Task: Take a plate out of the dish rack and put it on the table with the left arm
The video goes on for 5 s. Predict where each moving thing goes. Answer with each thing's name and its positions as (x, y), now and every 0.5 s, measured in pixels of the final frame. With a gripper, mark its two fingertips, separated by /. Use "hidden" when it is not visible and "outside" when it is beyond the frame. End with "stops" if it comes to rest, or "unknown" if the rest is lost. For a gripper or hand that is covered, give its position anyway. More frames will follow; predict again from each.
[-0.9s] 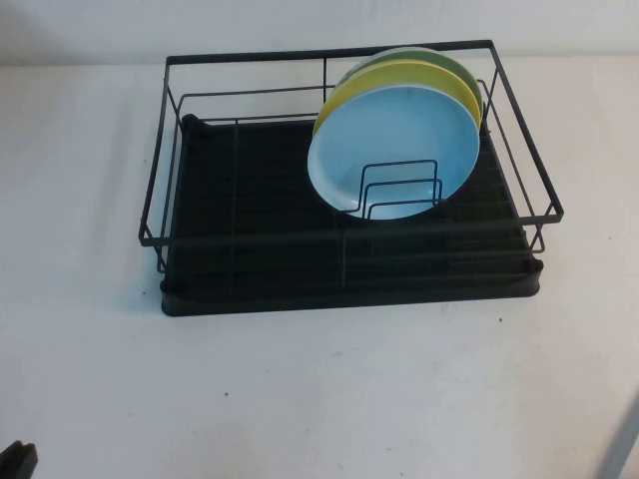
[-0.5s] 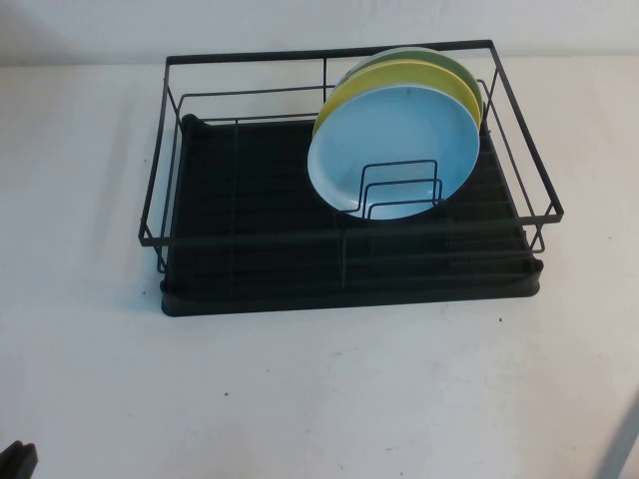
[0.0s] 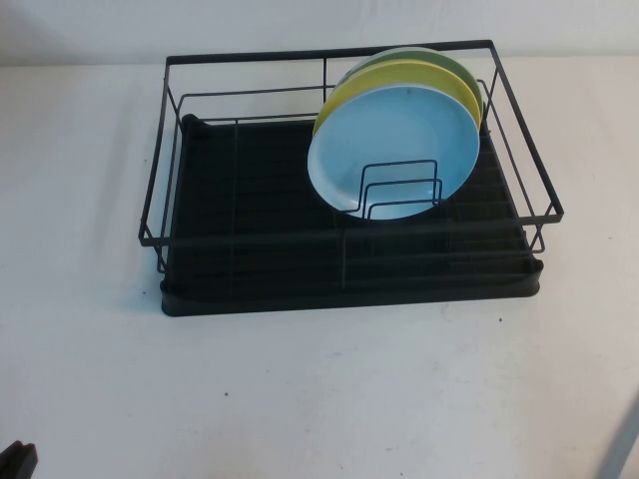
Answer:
blue plate: (393, 152) (393, 152) (393, 152) (393, 152) (393, 152) (393, 152) (393, 152) (393, 152) (393, 152) (400, 151) (413, 102)
robot's left gripper: (24, 458)/(24, 458) (23, 454)/(23, 454) (4, 401)/(4, 401) (10, 377)/(10, 377) (96, 228)/(96, 228) (242, 125)/(261, 173) (362, 81)/(382, 130) (375, 88)/(396, 127) (371, 85)/(394, 119) (376, 98)/(382, 106) (378, 40)/(382, 46)

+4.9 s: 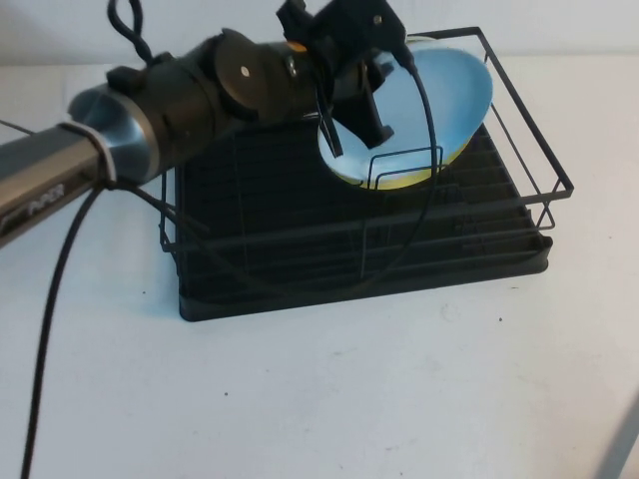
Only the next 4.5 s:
blue plate: (405, 114) (445, 56) (456, 256) (359, 367) (337, 395) stops
robot's left gripper: (379, 59)/(383, 66) outside (368, 191)/(372, 191) (289, 367)/(294, 368) (265, 332)/(283, 341) (231, 285)/(250, 297) (175, 304)/(175, 305) (98, 352)/(98, 353) (30, 405)/(30, 405) outside

